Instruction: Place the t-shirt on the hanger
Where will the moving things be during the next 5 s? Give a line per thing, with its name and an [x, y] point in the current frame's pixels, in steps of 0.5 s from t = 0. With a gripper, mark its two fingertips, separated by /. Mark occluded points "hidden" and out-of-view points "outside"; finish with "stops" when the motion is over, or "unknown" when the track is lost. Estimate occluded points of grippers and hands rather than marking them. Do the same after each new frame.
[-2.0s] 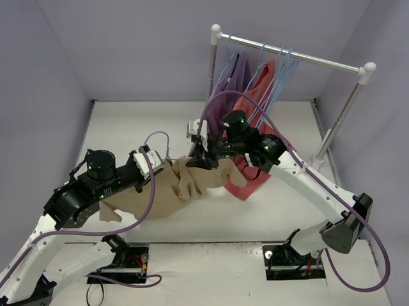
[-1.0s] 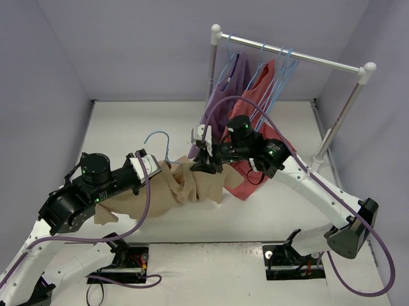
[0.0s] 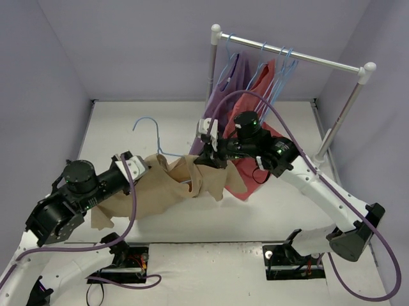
tan t-shirt: [164, 187] [190, 176] [190, 161] [204, 185] [218, 196] [235, 198] [239, 191] [243, 197] [246, 196] [247, 195] [249, 193]
light blue hanger: [163, 157] [169, 140] [174, 120] [192, 150] [219, 162] [239, 158] [249, 145] [250, 153] [258, 151] [262, 148] [272, 146]
robot's left gripper: [151, 163]/[152, 165] [131, 153]/[141, 163] [93, 138]/[118, 150] [85, 141]/[111, 151] [92, 143]/[117, 152] [102, 143]/[125, 153] [105, 145]/[128, 155] [107, 145]/[129, 154] [110, 144]/[133, 154] [114, 146]/[135, 156] [123, 147]/[143, 157]
robot's right gripper: [195, 160]/[195, 160] [207, 144]/[207, 144] [213, 129]/[213, 129] [225, 163]/[225, 163] [247, 178]/[247, 178] [266, 176]/[266, 176] [273, 164]/[273, 164] [276, 172]/[276, 171] [284, 170]/[284, 170] [283, 166]/[283, 166] [288, 164]/[288, 164]

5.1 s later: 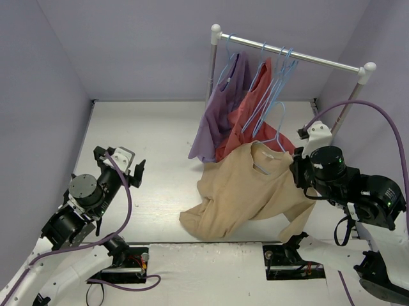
tan t-shirt: [249, 192] [267, 180] [295, 161] [292, 147] [298, 142] [300, 132] [298, 133] [295, 136] stops
light blue hanger: [275, 146] [306, 138] [326, 103] [321, 88] [322, 86] [320, 77] [313, 84] [307, 92] stops
red t-shirt: [252, 129] [253, 120] [259, 116] stops
robot's left gripper: [124, 148]/[145, 158] [122, 152]/[142, 161] [117, 151]/[137, 158] [115, 151]/[136, 158] [114, 152]/[135, 158] [115, 151]/[136, 158] [115, 151]/[136, 158] [116, 151]/[136, 158] [93, 149]/[122, 153] [81, 162]/[111, 164] [82, 169]/[111, 170]
robot's right gripper: [290, 165]/[290, 165] [310, 156]/[310, 156] [319, 127]/[319, 127] [316, 106]/[316, 106] [323, 106]/[323, 106] [323, 98]/[323, 98] [312, 107]/[312, 107] [303, 119]/[321, 120] [322, 130]/[356, 135] [335, 163]/[370, 169] [338, 163]/[372, 171]

